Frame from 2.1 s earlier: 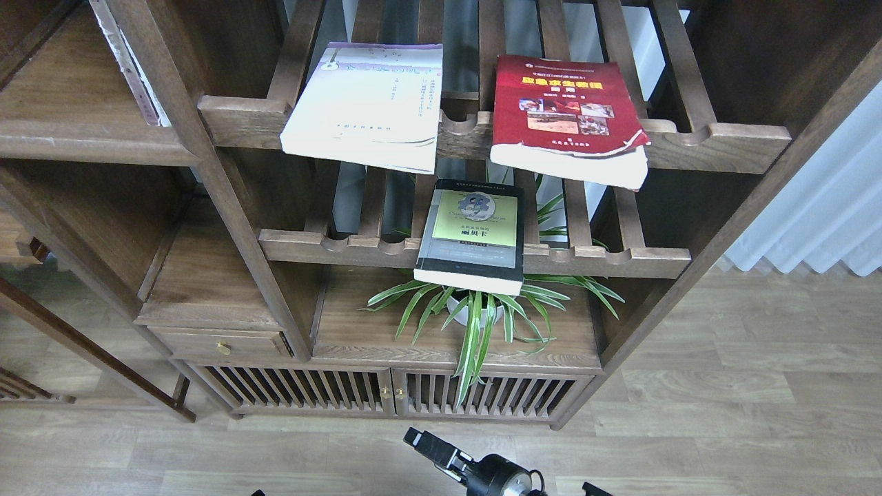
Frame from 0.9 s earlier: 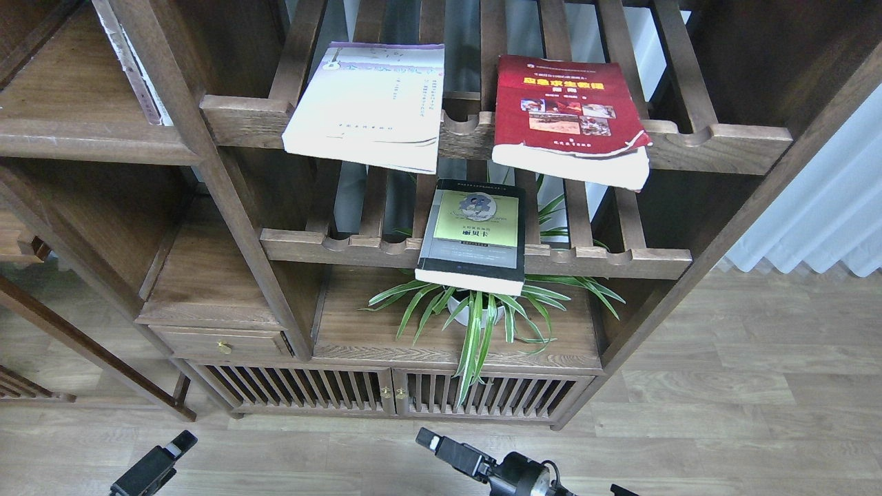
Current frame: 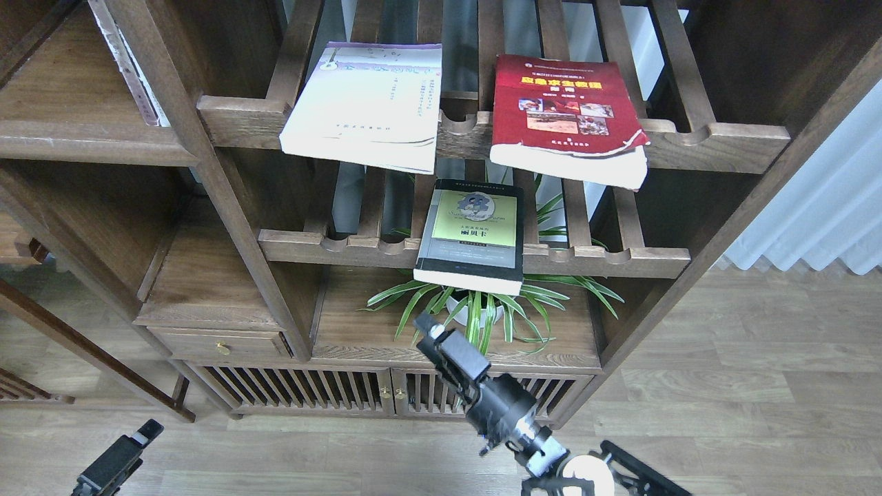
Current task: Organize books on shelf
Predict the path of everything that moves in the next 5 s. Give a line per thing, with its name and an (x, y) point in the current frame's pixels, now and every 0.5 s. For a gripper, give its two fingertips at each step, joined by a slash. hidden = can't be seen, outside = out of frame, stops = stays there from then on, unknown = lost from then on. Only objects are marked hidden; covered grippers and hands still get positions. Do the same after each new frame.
green and black book: (473, 236) (473, 236) (473, 236) (454, 270) (429, 317) (404, 362) (381, 397) (364, 419) (351, 415) (183, 283) (14, 150)
robot's left gripper: (135, 418)/(185, 459) (120, 412)/(172, 452) (113, 401)/(166, 440) (104, 393)/(159, 431) (98, 397)/(152, 432) (165, 396)/(218, 427) (240, 383)/(293, 413) (331, 394)/(353, 411) (356, 408)/(357, 409) (134, 303)/(136, 303) outside
robot's right gripper: (444, 307)/(397, 350) (459, 267)/(408, 303) (478, 257)/(432, 281) (475, 246)/(472, 246) (443, 277)/(441, 278) (408, 392)/(406, 394) (389, 422)/(387, 424) (371, 452)/(369, 455) (395, 439)/outside (397, 451)/outside (404, 463)/outside

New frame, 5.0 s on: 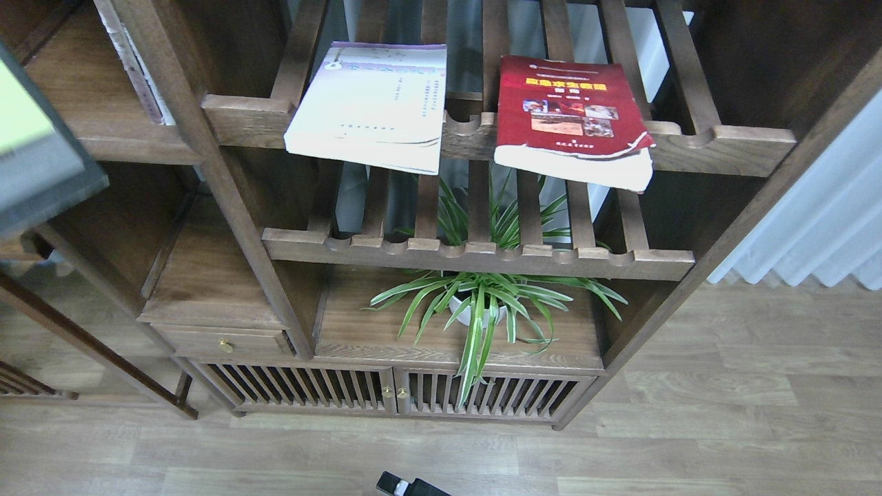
green and black book: (7, 145) (13, 61) (36, 12) (69, 32) (72, 51) stops
robot's left gripper: outside outside outside outside outside outside (31, 217)/(106, 254) (33, 227)/(108, 264) (22, 225)/(99, 262) stops
robot's right gripper: (404, 463)/outside (402, 472)/outside (403, 474)/outside (406, 469)/outside (411, 452)/outside (426, 414)/(384, 465) (468, 291)/(411, 331) (532, 210)/(468, 244) (571, 154)/(499, 188) (596, 141)/(523, 175) (612, 120)/(536, 154)

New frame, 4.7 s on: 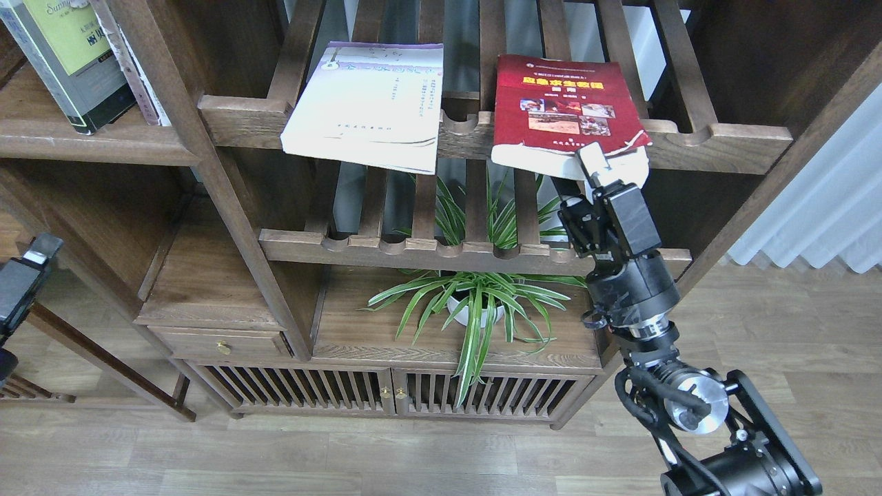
red book: (568, 120) (569, 119) (570, 118) (571, 117) (574, 113) (568, 127) (524, 223) (484, 314) (422, 362) (400, 386) (391, 392)
robot's left gripper: (23, 227)/(100, 264) (22, 228)/(99, 265) (19, 228)/(96, 265) (17, 227)/(94, 264) (17, 227)/(94, 264) (18, 238)/(98, 276) (89, 284)/(154, 320) (199, 326)/(254, 359) (296, 351)/(348, 378) (357, 369)/(399, 396) (394, 375)/(397, 377)
robot's right gripper: (604, 135)/(530, 168) (615, 119)/(538, 152) (613, 112)/(541, 144) (616, 112)/(545, 144) (617, 101)/(571, 120) (598, 127)/(594, 129) (561, 259)/(558, 260) (511, 332)/(508, 333) (452, 371)/(449, 373) (435, 385)/(433, 388) (437, 392)/(422, 408)

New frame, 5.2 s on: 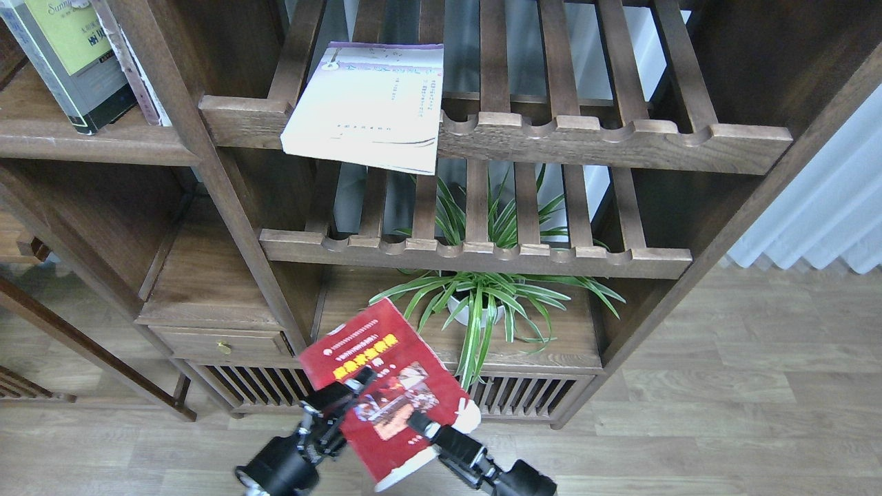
green and black book: (70, 51) (70, 51) (70, 51) (70, 51) (70, 51) (71, 51) (74, 51) (83, 54) (47, 66) stops
red book: (389, 393) (166, 305) (15, 228) (3, 138) hidden (1, 15) (4, 4) (32, 22) (33, 39) stops
robot's left gripper: (388, 375)/(390, 377) (208, 304)/(210, 306) outside outside outside outside outside outside outside outside outside/(64, 211)
robot's right gripper: (443, 395)/(401, 450) (442, 405)/(402, 462) (445, 413)/(406, 469) (445, 414)/(406, 470) (448, 412)/(409, 467) (448, 411)/(409, 467) (448, 410)/(409, 466) (449, 409)/(410, 464) (451, 407)/(411, 462) (455, 398)/(415, 451) (457, 350)/(410, 400)

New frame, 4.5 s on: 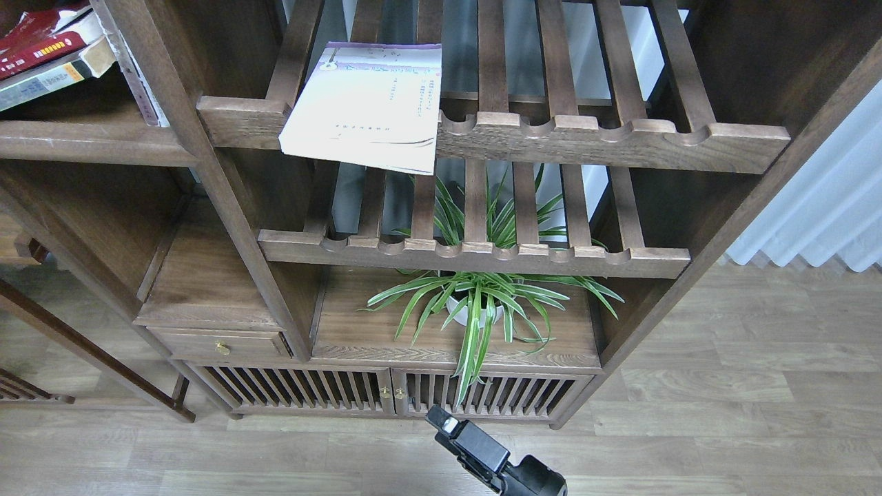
white and purple book: (368, 106) (368, 106) (368, 106) (368, 106) (368, 106) (368, 106) (364, 102) (360, 97) (368, 179) (403, 281) (391, 331)
robot's left gripper: outside outside/(67, 217) (25, 254)/(95, 289) (14, 264)/(85, 298) outside/(73, 294) outside/(59, 290) outside/(54, 290) (27, 264)/(99, 291) (114, 275)/(177, 301) (200, 301)/(254, 329) (258, 301)/(310, 334)
robot's right gripper: (455, 397)/(415, 450) (455, 349)/(408, 400) (417, 269)/(360, 327) (415, 193)/(354, 250) (410, 125)/(347, 182) (410, 112)/(349, 165) (393, 109)/(382, 118) (377, 142)/(373, 145) (391, 234)/(387, 238) (436, 320)/(434, 324) (408, 370)/(406, 375)

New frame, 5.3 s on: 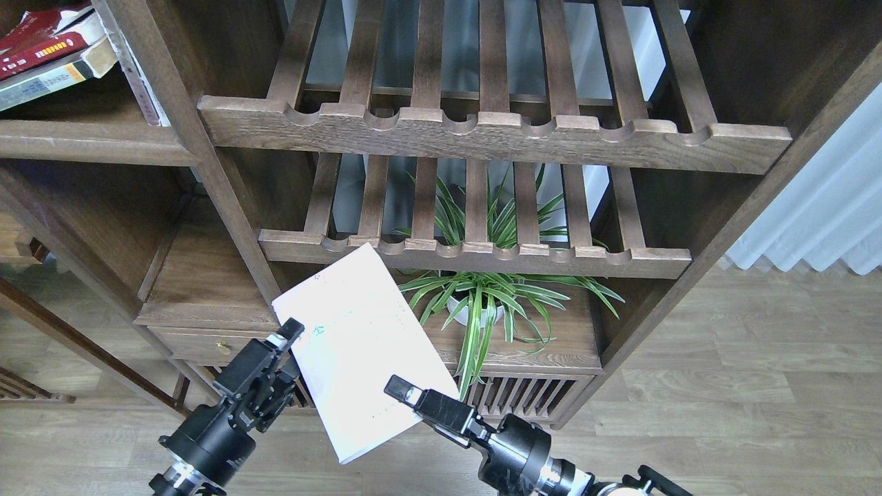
green and black book: (46, 66) (46, 66) (46, 66) (46, 66) (46, 66) (46, 66) (46, 66) (46, 66) (51, 71) (60, 80) (63, 84)
red book: (33, 40) (33, 40) (33, 40) (33, 40) (33, 40) (33, 40) (33, 40) (33, 40) (39, 41) (48, 48) (51, 51)
white and purple book: (362, 353) (359, 361) (344, 338) (252, 304) (83, 229) (2, 164) hidden hidden hidden (69, 3) (62, 8)
robot's left gripper: (298, 319)/(343, 352) (361, 346)/(364, 348) (355, 325)/(355, 325) (254, 285)/(255, 286) (84, 213)/(86, 215) outside outside outside outside outside outside
robot's right gripper: (389, 380)/(387, 384) (372, 398)/(369, 403) (375, 386)/(339, 452) (377, 367)/(339, 438) (377, 365)/(341, 435) (379, 367)/(342, 437) (384, 365)/(347, 434) (383, 365)/(347, 434) (384, 364)/(347, 432) (388, 359)/(351, 427) (399, 346)/(360, 410)

